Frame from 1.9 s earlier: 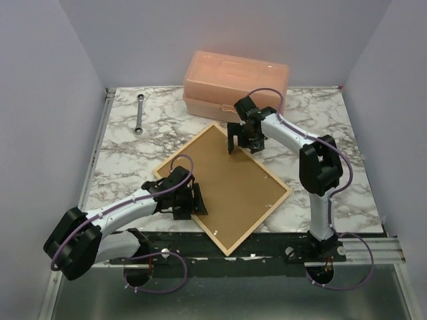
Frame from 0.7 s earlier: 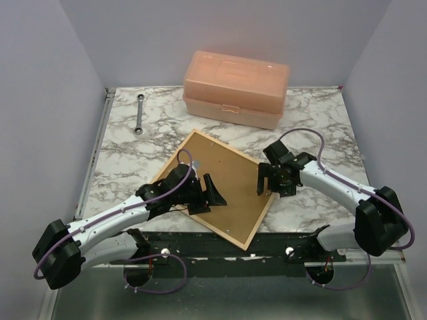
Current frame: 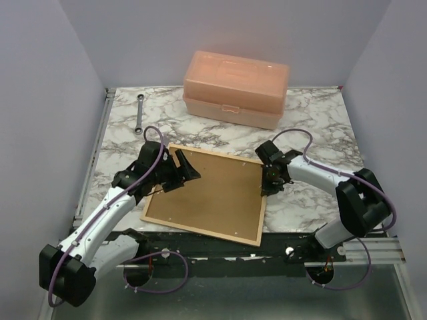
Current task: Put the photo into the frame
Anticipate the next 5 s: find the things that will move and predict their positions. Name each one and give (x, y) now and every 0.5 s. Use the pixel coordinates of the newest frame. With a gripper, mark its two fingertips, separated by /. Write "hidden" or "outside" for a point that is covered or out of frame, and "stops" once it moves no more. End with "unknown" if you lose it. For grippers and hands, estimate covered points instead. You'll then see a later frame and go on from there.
wooden picture frame: (209, 190) (222, 185) (225, 186) (231, 190) (235, 193) stops
robot's left gripper: (184, 183)/(199, 175) (152, 191)/(170, 182) (164, 198)/(181, 190) (175, 205)/(192, 199) (179, 217)/(197, 210) (175, 209)/(192, 204) (178, 208)/(182, 207) (178, 208)/(181, 207) (176, 206)/(188, 203) (174, 210)/(185, 205) (173, 210)/(185, 206)
robot's right gripper: (266, 193)/(267, 193) (273, 182)/(281, 182) (264, 180)/(284, 184) (267, 179)/(287, 184) (271, 179)/(290, 184) (270, 179)/(289, 184) (269, 179)/(288, 184) (269, 179)/(288, 184) (270, 178)/(290, 184) (272, 174)/(291, 180) (274, 170)/(289, 175)

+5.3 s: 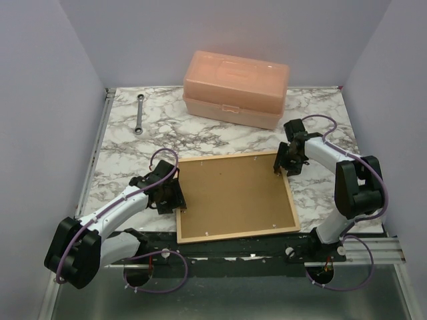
wooden picture frame: (234, 194) (234, 194) (234, 194) (234, 194) (234, 192) (233, 185) (228, 175) (225, 175) (217, 173) (213, 171) (211, 168)
robot's left gripper: (173, 210)/(185, 206) (173, 210)/(185, 206) (172, 210)/(184, 206) (173, 214)/(185, 209) (179, 214)/(191, 209) (179, 200)/(190, 195) (169, 183)/(188, 177) (164, 182)/(184, 175) (181, 191)/(199, 188) (197, 201)/(217, 202) (208, 196)/(231, 201)
robot's right gripper: (276, 171)/(288, 174) (281, 172)/(287, 174) (278, 171)/(288, 175) (272, 179)/(290, 185) (271, 181)/(289, 188) (270, 174)/(287, 181) (263, 171)/(280, 178) (263, 182)/(282, 189) (250, 182)/(268, 188) (255, 192)/(274, 197) (260, 204)/(268, 205)

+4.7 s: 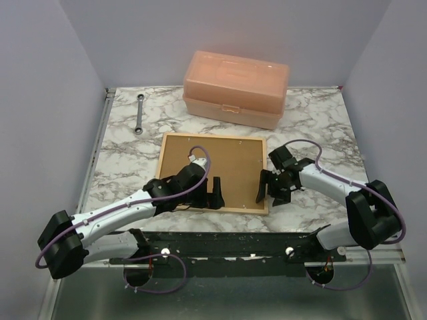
wooden picture frame: (213, 171) (210, 166) (208, 161) (205, 158) (204, 158) (202, 157) (194, 159) (186, 158) (185, 160) (183, 162) (182, 164)
robot's left gripper: (202, 201)/(224, 203) (208, 196)/(231, 202) (215, 195)/(237, 210) (210, 189)/(229, 207) (207, 183)/(219, 197) (211, 186)/(215, 191) (205, 182)/(210, 188) (194, 175)/(200, 180) (192, 177)/(198, 182) stops
robot's right gripper: (257, 201)/(273, 204) (263, 204)/(267, 205) (263, 195)/(266, 196) (260, 181)/(264, 181) (260, 182)/(263, 183) (258, 180)/(262, 181) (247, 162)/(266, 167) (260, 145)/(280, 140) (261, 176)/(270, 150) (246, 183)/(245, 156) (238, 175)/(237, 163)

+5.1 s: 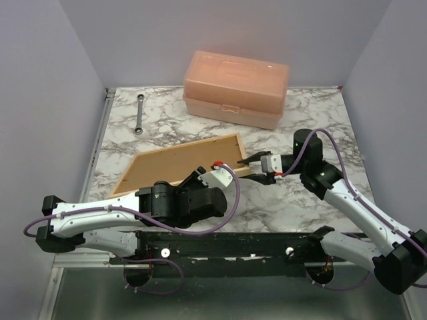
wooden picture frame: (182, 165) (180, 166) (186, 159) (193, 156) (195, 161) (192, 167) (195, 173) stops
robot's left gripper: (194, 178)/(200, 184) (189, 164)/(214, 181) (182, 159)/(210, 174) (197, 175)/(223, 183) (196, 198)/(219, 199) (193, 207)/(215, 205) (183, 209)/(206, 205) (164, 220)/(186, 212) (171, 217)/(180, 214) (175, 217)/(180, 215) (194, 220)/(199, 219)
robot's right gripper: (239, 175)/(237, 163) (242, 178)/(240, 169) (241, 166)/(242, 159) (244, 160)/(247, 159) (248, 173)/(252, 174) (246, 178)/(252, 181) (247, 179)/(263, 184) (251, 183)/(270, 188) (249, 189)/(267, 196) (241, 182)/(257, 190) (240, 176)/(258, 184)

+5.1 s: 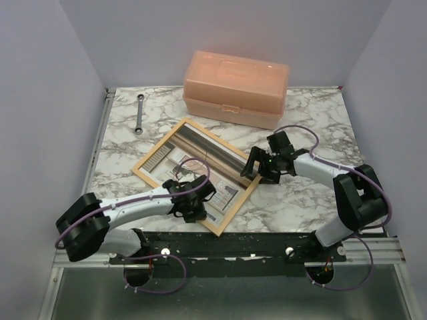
wooden picture frame: (198, 173) (199, 171) (199, 171) (201, 177) (206, 184) (215, 181) (221, 178) (219, 175) (218, 176) (220, 179) (223, 179)
robot's left gripper: (198, 220)/(204, 218) (230, 217)/(247, 217) (212, 205)/(232, 202) (189, 196)/(209, 190) (181, 199)/(202, 192) (159, 206)/(182, 197) (154, 209)/(176, 201) (162, 209)/(182, 202) (173, 224)/(193, 220) (188, 236)/(211, 235) (186, 222)/(208, 219)
robot's right gripper: (241, 175)/(259, 182) (243, 173)/(262, 177) (248, 178)/(261, 180) (252, 180)/(255, 180) (259, 177)/(260, 177) (271, 166)/(277, 166) (263, 174)/(283, 175) (255, 183)/(274, 187) (251, 167)/(271, 170) (253, 159)/(273, 162) (261, 160)/(283, 164)

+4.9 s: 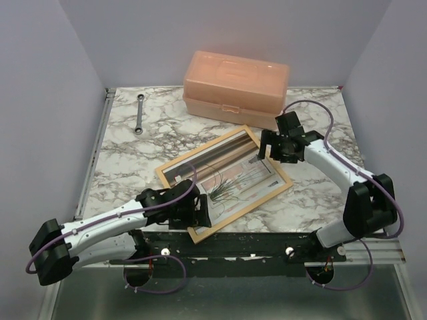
wooden picture frame: (223, 179) (222, 179) (222, 179) (221, 179) (220, 179) (218, 177) (218, 177) (217, 175) (227, 170) (232, 169) (236, 170)
robot's left gripper: (188, 227)/(210, 225) (181, 211)/(203, 205) (180, 210)/(202, 206) (176, 207)/(199, 203) (170, 207)/(192, 200) (156, 203)/(178, 194) (153, 195)/(175, 185) (161, 196)/(181, 187) (177, 201)/(198, 194) (191, 207)/(212, 202) (191, 207)/(212, 199)
robot's right gripper: (260, 157)/(282, 161) (263, 191)/(282, 197) (258, 194)/(275, 199) (257, 190)/(268, 191) (262, 172)/(270, 172) (257, 167)/(276, 167) (252, 183)/(269, 189) (244, 176)/(260, 183) (252, 163)/(268, 171) (260, 159)/(276, 167) (265, 155)/(284, 162)

